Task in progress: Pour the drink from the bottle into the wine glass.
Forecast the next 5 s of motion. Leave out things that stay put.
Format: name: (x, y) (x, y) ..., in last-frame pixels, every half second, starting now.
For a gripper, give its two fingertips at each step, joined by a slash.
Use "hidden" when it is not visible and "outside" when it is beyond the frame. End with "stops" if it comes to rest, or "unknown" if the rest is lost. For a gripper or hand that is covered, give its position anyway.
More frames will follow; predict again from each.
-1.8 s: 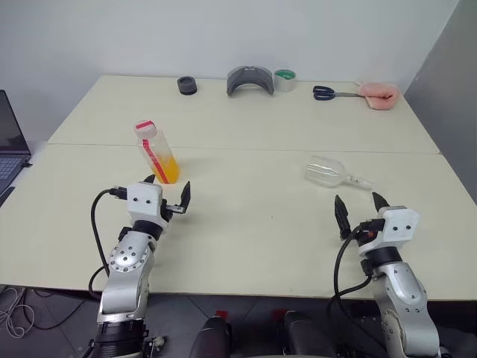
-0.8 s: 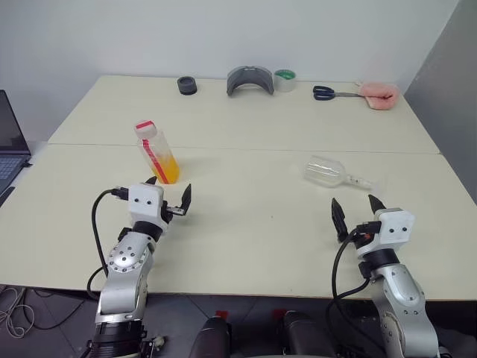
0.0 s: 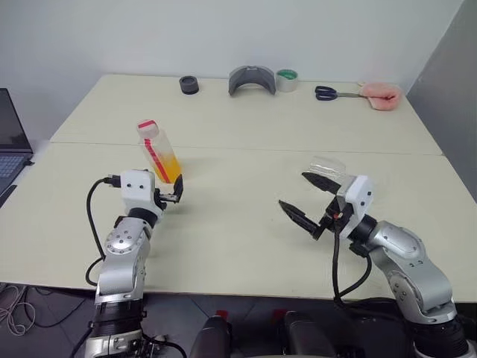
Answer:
clear bottle with orange drink: (158, 154) (158, 154) (158, 154) (158, 154) (158, 154) (160, 154) (162, 155) (168, 157) (203, 166) (237, 176) (266, 184)
bottle cap with red stripe: (146, 128) (146, 128) (146, 128) (146, 128) (146, 128) (149, 129) (152, 130) (160, 132) (197, 142) (235, 151) (267, 161)
left gripper: (145, 170)/(181, 174) (142, 159)/(179, 161) (139, 149)/(175, 151) (139, 142)/(176, 145) (145, 139)/(182, 143) (148, 138)/(179, 142) (151, 138)/(177, 141) (159, 138)/(180, 140) (199, 148)/(217, 153) (240, 158)/(254, 166) (277, 171)/(284, 181)
right gripper: (279, 200)/(301, 173) (267, 222)/(283, 189) (265, 219)/(282, 185) (262, 219)/(279, 185) (261, 222)/(277, 187) (261, 221)/(277, 187) (260, 221)/(277, 187) (259, 220)/(276, 186) (266, 211)/(284, 179) (272, 203)/(293, 173) (265, 185)/(288, 156)

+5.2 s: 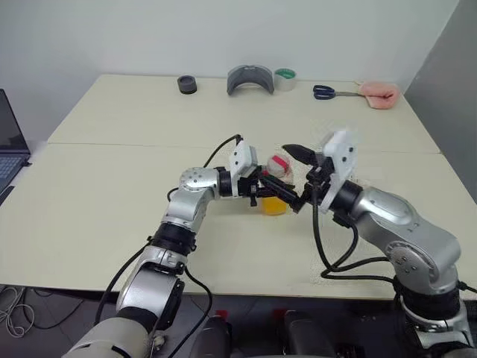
bottle cap with red stripe: (278, 165) (273, 163) (276, 163) (279, 163) (281, 161) (279, 157) stops
left gripper: (290, 177)/(295, 187) (285, 172)/(290, 183) (287, 175)/(291, 187) (289, 175)/(295, 187) (292, 173)/(298, 185) (291, 169)/(297, 180) stops
right gripper: (258, 175)/(282, 146) (245, 172)/(271, 146) (257, 159)/(272, 146) (263, 168)/(268, 149) (267, 175)/(288, 140) (265, 156)/(300, 136) (263, 152)/(286, 139) (264, 159)/(273, 143) (270, 169)/(288, 140) (267, 161)/(295, 136) (263, 151)/(295, 133)

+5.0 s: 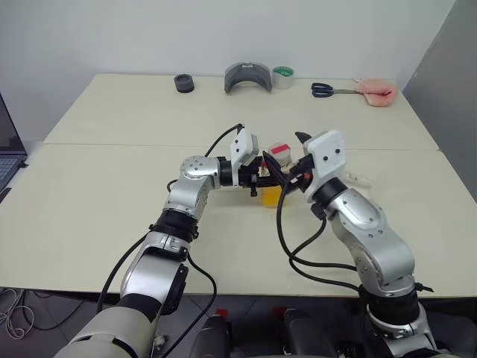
right gripper: (263, 151)/(295, 133) (265, 160)/(286, 139) (268, 172)/(284, 144) (267, 166)/(289, 138) (270, 162)/(294, 133) (274, 163)/(298, 135) (280, 165)/(304, 137) (270, 173)/(292, 140) (266, 170)/(288, 139) (269, 162)/(293, 133) (271, 162)/(295, 133)

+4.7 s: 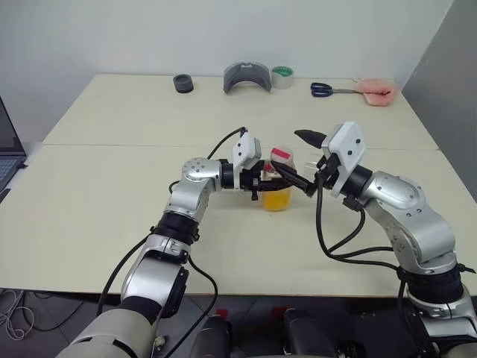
bottle cap with red stripe: (281, 157) (281, 158) (280, 158) (280, 158) (280, 158) (280, 158) (280, 158) (281, 158) (282, 158) (281, 158) (302, 154)
right gripper: (270, 160)/(294, 132) (272, 163)/(296, 134) (275, 165)/(298, 136) (277, 165)/(300, 137) (278, 164)/(301, 136) (278, 169)/(300, 139) (278, 176)/(298, 144) (274, 177)/(293, 145) (268, 168)/(285, 142) (265, 161)/(279, 141) (286, 154)/(299, 139)

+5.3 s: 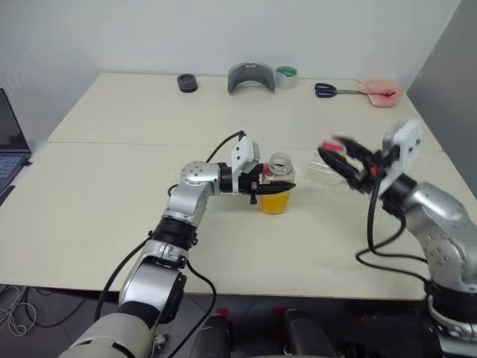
clear bottle with orange drink: (277, 183) (240, 167) (197, 147) (161, 144) (155, 147) stops
left gripper: (291, 173)/(297, 185) (245, 154)/(257, 163) (194, 132)/(212, 137) (151, 128)/(173, 129) (141, 132)/(176, 134) (142, 143)/(179, 148) (141, 160)/(177, 164) (167, 182)/(196, 194) (237, 175)/(255, 201) (247, 179)/(262, 206) (257, 182)/(270, 212)
right gripper: (317, 148)/(332, 136) (313, 181)/(330, 166) (297, 196)/(318, 174) (247, 198)/(266, 169) (225, 196)/(243, 166) (227, 201)/(245, 172) (249, 210)/(267, 180) (292, 207)/(316, 183) (330, 192)/(350, 175) (338, 184)/(352, 172) (346, 176)/(354, 168)

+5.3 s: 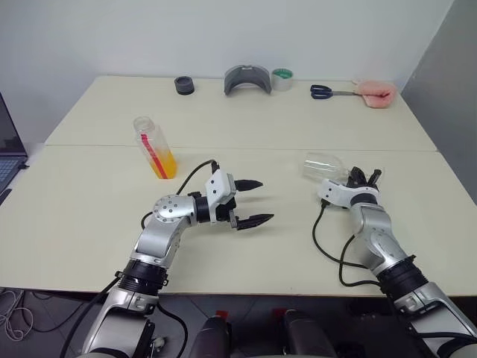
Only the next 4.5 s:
clear wine glass: (336, 172) (321, 145) (289, 139) (277, 148) (262, 152) (237, 154) (235, 154) (235, 154) stops
left gripper: (263, 184)/(274, 215) (247, 180)/(261, 207) (227, 187)/(244, 210) (216, 185)/(234, 208) (202, 172)/(224, 194) (185, 161)/(211, 181) (183, 153)/(210, 174) (183, 147)/(211, 168) (171, 167)/(201, 183) (160, 188)/(191, 198)
right gripper: (351, 172)/(356, 166) (325, 158)/(332, 154) (286, 155)/(294, 152) (269, 163)/(279, 159) (253, 167)/(263, 164) (231, 168)/(241, 164) (226, 171)/(243, 162) (225, 178)/(250, 162) (238, 197)/(260, 175) (252, 216)/(269, 188)

